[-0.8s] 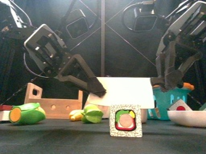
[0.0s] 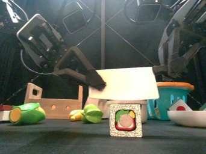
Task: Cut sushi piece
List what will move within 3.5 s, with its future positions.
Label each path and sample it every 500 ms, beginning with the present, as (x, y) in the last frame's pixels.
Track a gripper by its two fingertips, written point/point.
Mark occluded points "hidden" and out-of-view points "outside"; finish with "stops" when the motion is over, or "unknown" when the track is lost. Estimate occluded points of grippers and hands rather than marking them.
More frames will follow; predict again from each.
toy cleaver with pale wooden blade: (127, 83) (126, 85) (125, 86) (125, 86) (125, 91) (123, 106) (121, 113) (121, 113)
left gripper: (105, 87)/(102, 86) (103, 89)/(100, 88) (101, 90)/(99, 89) (101, 90)/(98, 88) (101, 95)/(98, 93) (99, 110)/(97, 107) (94, 118)/(92, 115) (92, 118)/(90, 115)
right gripper: (172, 75)/(166, 75) (173, 79)/(168, 80) (174, 81)/(168, 83) (173, 80)/(167, 83) (173, 86)/(168, 88) (174, 102)/(168, 103) (173, 107)/(167, 108) (178, 106)/(170, 107)

